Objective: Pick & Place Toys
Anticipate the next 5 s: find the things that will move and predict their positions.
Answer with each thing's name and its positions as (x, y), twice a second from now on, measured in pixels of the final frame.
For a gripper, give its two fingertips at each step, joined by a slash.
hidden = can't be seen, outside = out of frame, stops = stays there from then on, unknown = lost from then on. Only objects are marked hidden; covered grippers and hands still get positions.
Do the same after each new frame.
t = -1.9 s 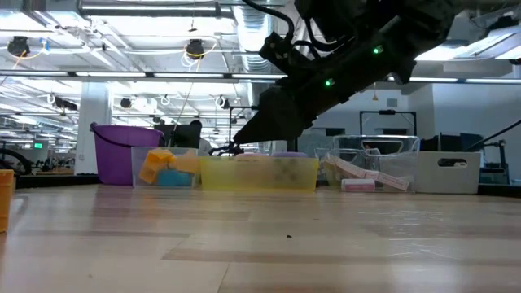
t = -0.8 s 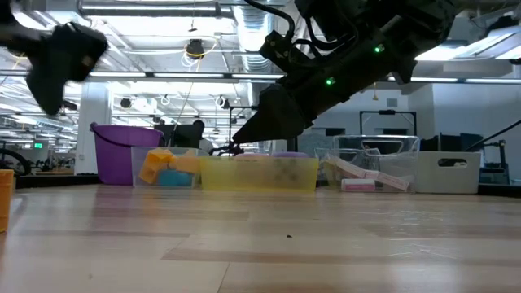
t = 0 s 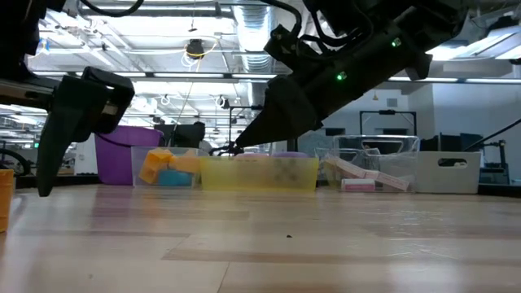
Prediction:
yellow toy building block: (2, 201) (2, 201) (2, 205) (9, 205) (11, 204) (11, 204) (18, 204) (24, 203) (80, 142) (154, 60) (188, 26)
robot's left gripper: (36, 193)/outside (31, 191)/outside outside outside outside (11, 230)/outside (26, 240)/(0, 213) (18, 242)/outside (97, 172)/(76, 164) (175, 66)/(173, 53) (187, 15)/outside
robot's right gripper: (239, 143)/(250, 139) (240, 143)/(251, 140) (240, 143)/(251, 141) (240, 143)/(252, 142) (239, 144)/(252, 144) (238, 141)/(253, 146) (238, 143)/(253, 147) (240, 146)/(255, 149) (238, 141)/(253, 145) (222, 79)/(228, 75) (197, 26)/(215, 21)

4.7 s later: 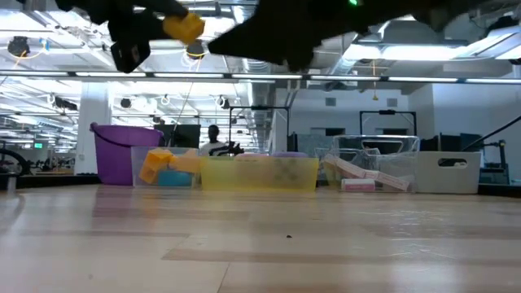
yellow toy building block: (184, 27) (191, 25) (198, 23) (205, 21) (205, 21) (206, 22) hidden (234, 199) (290, 217) stops
robot's left gripper: (186, 35)/(185, 20) (189, 14)/outside (205, 27)/(205, 12) (213, 27)/(212, 11) (212, 26)/(211, 10) (211, 27)/(210, 9) outside (153, 44)/(149, 33) (157, 120)/(130, 92) (235, 151)/(200, 122) (249, 124)/(182, 112)
robot's right gripper: (214, 52)/(224, 45) (193, 22)/(214, 17) (193, 21)/(213, 17) (193, 22)/(213, 18) (193, 23)/(213, 19) (199, 23)/(209, 21) (208, 42)/(216, 40) (226, 59)/(227, 58) (265, 49)/(280, 53) (285, 63)/(303, 65) (288, 63)/(305, 65)

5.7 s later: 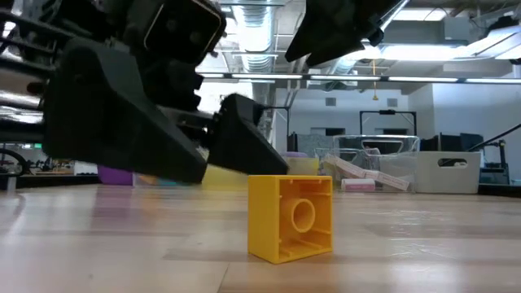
yellow toy building block: (290, 217) (290, 217) (290, 217) (299, 192) (302, 151) (271, 68) (246, 1) (249, 2) (260, 4) (273, 6) (287, 7)
robot's left gripper: (278, 173)/(198, 173) (308, 198)/(228, 211) (321, 228)/(252, 251) (309, 231)/(276, 242) (299, 186)/(282, 184) (247, 75)/(241, 60) (249, 2)/outside (252, 8)/outside (255, 9)/outside (282, 6)/outside (290, 16)/outside
robot's right gripper: (289, 60)/(307, 65) (289, 59)/(308, 64) (289, 59)/(308, 64) (289, 59)/(308, 64) (290, 56)/(309, 62) (296, 11)/(309, 13) outside outside outside outside outside

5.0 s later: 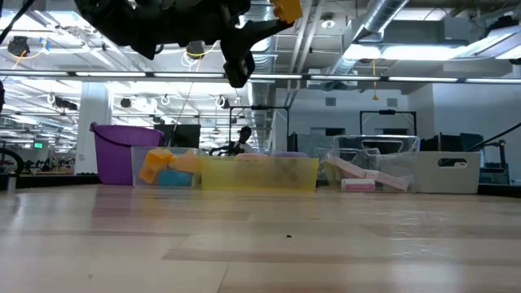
robot's left gripper: (290, 16)/outside (288, 7)/outside (290, 3)/outside (289, 4)/outside (247, 22)/outside (208, 58)/(202, 36) (195, 64)/(192, 44) (195, 67)/(191, 46) (195, 66)/(192, 45) (177, 40)/(165, 13) (149, 41)/(126, 14)
robot's right gripper: outside outside outside outside (285, 3)/(292, 5) (371, 44)/(382, 43) (416, 94)/(429, 90) (418, 133)/(440, 128) (425, 143)/(452, 136) (399, 45)/(399, 60) (418, 35)/(406, 59)

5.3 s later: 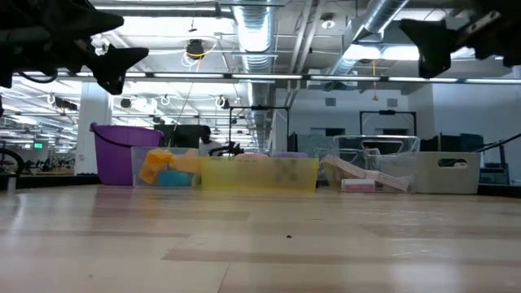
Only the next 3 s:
robot's left gripper: (148, 51)/(125, 23) (149, 60)/(128, 33) stops
robot's right gripper: outside/(400, 23) (437, 22)/(399, 58) (438, 37)/(400, 72) stops

